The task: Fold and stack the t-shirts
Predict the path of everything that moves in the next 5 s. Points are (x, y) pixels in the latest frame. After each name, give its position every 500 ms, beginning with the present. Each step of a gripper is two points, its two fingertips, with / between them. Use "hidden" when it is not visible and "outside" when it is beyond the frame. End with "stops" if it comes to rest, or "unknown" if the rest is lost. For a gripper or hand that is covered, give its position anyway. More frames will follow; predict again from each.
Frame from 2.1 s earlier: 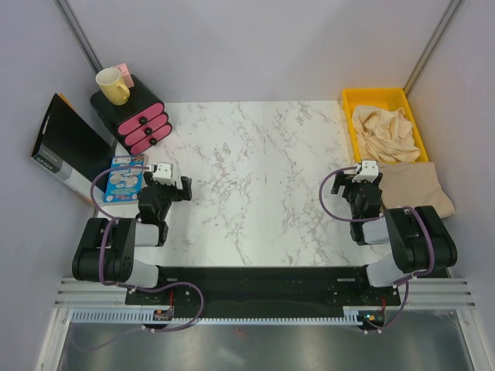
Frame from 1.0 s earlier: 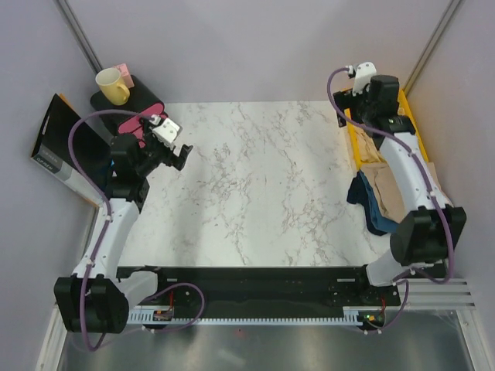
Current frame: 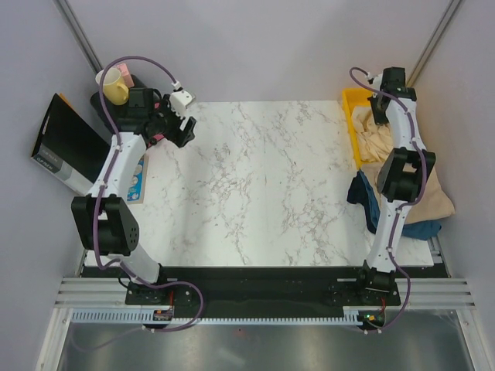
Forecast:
pale yellow t-shirt: (384, 134) (369, 102) (335, 87) (303, 90) (337, 90) (305, 88) (289, 117) (293, 151) (293, 151) (293, 153) (282, 135)
robot's left gripper: (180, 122)/(195, 136) (207, 113)/(217, 128) (240, 104)/(250, 122) (256, 122)/(260, 128) (263, 134)/(271, 150) (263, 146)/(270, 164) (229, 132)/(243, 151) (235, 147)/(245, 167) (245, 163)/(251, 183) (253, 171)/(256, 190) (245, 162)/(245, 162)
robot's right gripper: (383, 123)/(383, 123) (393, 40)/(393, 40) outside outside outside outside (326, 20)/(326, 20) (337, 113)/(337, 113) (338, 103)/(338, 103) (338, 102)/(338, 102) (342, 101)/(342, 101)

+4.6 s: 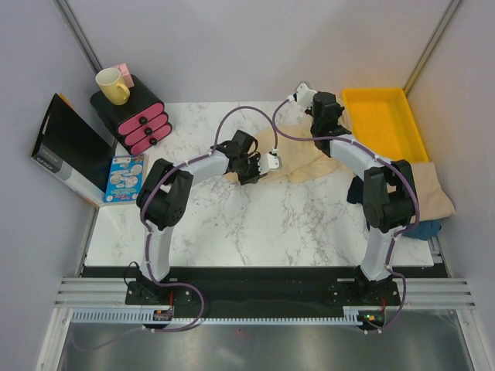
pale yellow t-shirt: (292, 153) (280, 132) (272, 115) (268, 104) (252, 111) (234, 135) (243, 138) (246, 139) (247, 141) (249, 143) (269, 115)
robot's left gripper: (256, 180)/(256, 182) (237, 146)/(237, 146) (187, 70)/(187, 70) (178, 55)/(178, 55) (165, 42)/(165, 42) (180, 68)/(180, 68) (190, 79)/(190, 79) (190, 86)/(190, 86) (190, 88)/(190, 88) (191, 92)/(191, 92) (187, 79)/(187, 79)
robot's right gripper: (337, 102)/(337, 102) (350, 100)/(350, 100) (364, 80)/(364, 80) (366, 55)/(376, 50) (331, 103)/(353, 85) (309, 140)/(321, 125) (291, 134)/(304, 125) (280, 129)/(293, 127) (275, 130)/(284, 130) (282, 134)/(282, 134) (335, 67)/(335, 67)

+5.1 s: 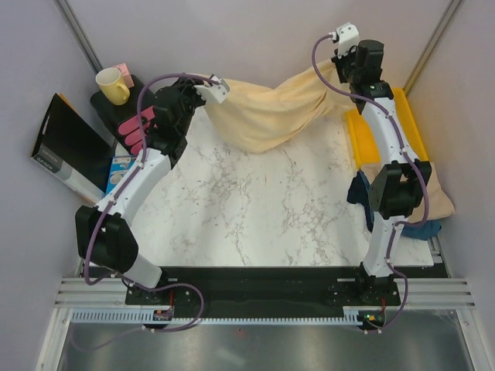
pale yellow t-shirt: (272, 110) (268, 93) (281, 144) (263, 141) (257, 167) (254, 179) stops
robot's left gripper: (185, 74)/(185, 74) (155, 50)/(155, 50) (177, 116)/(177, 116) (154, 91)/(154, 91) (173, 104)/(173, 104) (171, 109)/(183, 126) (213, 159)/(214, 183) (219, 193)/(213, 215) (216, 215)/(207, 237) (209, 221)/(202, 244) (206, 225)/(206, 225)
robot's right gripper: (341, 63)/(341, 63) (350, 79)/(350, 79) (326, 123)/(326, 123) (338, 113)/(338, 113) (319, 129)/(331, 116) (324, 128)/(340, 109) (317, 166)/(327, 148) (313, 151)/(323, 133) (314, 155)/(323, 139) (313, 156)/(322, 140) (314, 161)/(322, 146)

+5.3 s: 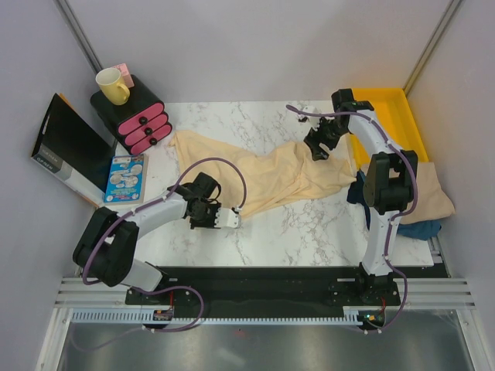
pale yellow t-shirt: (254, 179) (254, 179) (254, 179) (254, 179) (258, 166) (263, 149) (268, 132) (273, 91) (278, 85) (271, 107) (262, 114)
robot's left gripper: (206, 224)/(206, 224) (206, 223)/(206, 223) (206, 222)/(206, 222) (207, 221)/(207, 221) (207, 221)/(207, 221) (208, 185)/(208, 185) (196, 106)/(196, 106) (170, 19)/(170, 19) (166, 14)/(166, 14) (124, 70)/(124, 70) outside
robot's right gripper: (313, 159)/(321, 144) (313, 166)/(317, 156) (318, 159)/(321, 153) (319, 159)/(324, 148) (319, 160)/(320, 157) (327, 141)/(327, 141) (355, 79)/(355, 79) (381, 20)/(381, 20) outside (428, 27)/(428, 27) outside

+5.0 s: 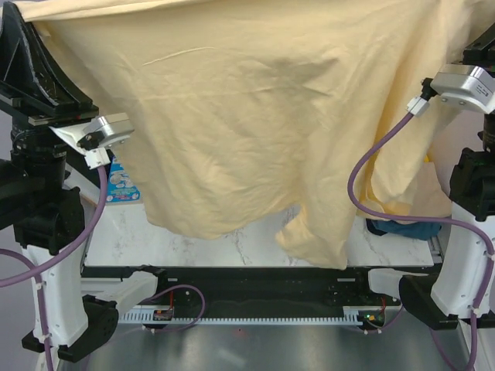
pale yellow t-shirt: (261, 114) (270, 164) (265, 173) (263, 176) (263, 181) stops
robot's left gripper: outside (162, 94)/(162, 94) (170, 120)/(170, 120) (173, 94)/(169, 108) (167, 80)/(166, 101) (179, 152)/(177, 175) (190, 197)/(182, 219) (188, 199)/(180, 220) (188, 198)/(179, 219) (184, 208)/(184, 208) (180, 200)/(173, 219)
robot's right gripper: outside (370, 43)/(370, 43) (329, 102)/(329, 102) (328, 85)/(336, 70) (343, 85)/(354, 69) (336, 182)/(336, 161) (324, 228)/(317, 206) (333, 246)/(324, 224) (332, 249)/(323, 227) (327, 232)/(327, 232) (329, 228)/(329, 228)

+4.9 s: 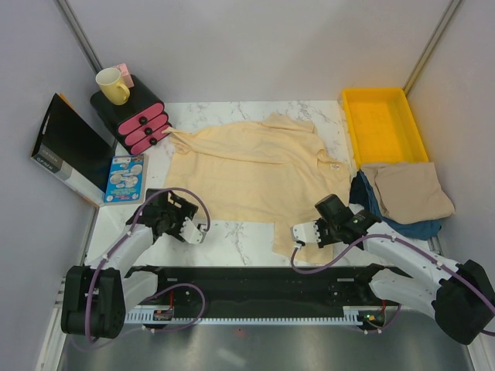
pale yellow t-shirt: (263, 180) (263, 180) (262, 177) (259, 170) (249, 146) (253, 95) (258, 115) (249, 111) (255, 72) (264, 122) (265, 171)
robot's left gripper: (184, 200)/(177, 219) (169, 197)/(165, 212) (165, 209)/(165, 209) (161, 188)/(161, 188) (147, 134)/(147, 134) (93, 29)/(93, 29) (94, 27)/(94, 27) (136, 22)/(136, 22) outside (164, 110)/(164, 110) (178, 193)/(178, 193)
robot's right gripper: (329, 229)/(329, 229) (328, 227)/(328, 227) (330, 223)/(330, 223) (334, 199)/(334, 199) (351, 125)/(351, 125) (416, 10)/(416, 10) outside outside outside (369, 89)/(369, 89) (351, 188)/(351, 188)

